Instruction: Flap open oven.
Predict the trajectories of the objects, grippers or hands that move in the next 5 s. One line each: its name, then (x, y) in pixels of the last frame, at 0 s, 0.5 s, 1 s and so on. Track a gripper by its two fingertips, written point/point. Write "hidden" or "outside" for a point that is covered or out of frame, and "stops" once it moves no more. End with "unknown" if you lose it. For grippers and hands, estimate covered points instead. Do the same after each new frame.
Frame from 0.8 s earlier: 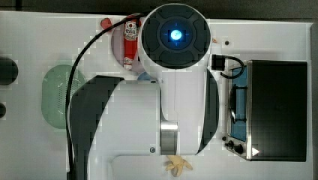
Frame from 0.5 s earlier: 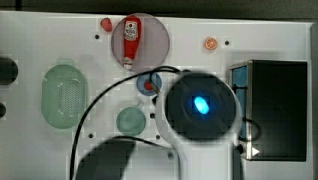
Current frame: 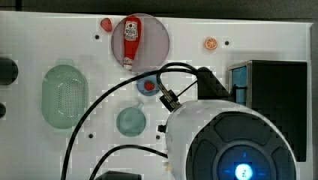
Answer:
blue oven door: (239, 103) (239, 103) (239, 103) (239, 103) (239, 103) (239, 103) (239, 103) (239, 103) (224, 103) (212, 102) (211, 102)
robot gripper: (216, 129)/(192, 144) (219, 103)/(198, 117) (230, 104)/(214, 116) (241, 104)/(230, 116) (252, 105)/(245, 115) (244, 101)/(237, 110) (239, 100)/(232, 107) (234, 100)/(230, 104) (223, 98)/(218, 100) (200, 101)/(195, 102) (197, 99)/(193, 100)

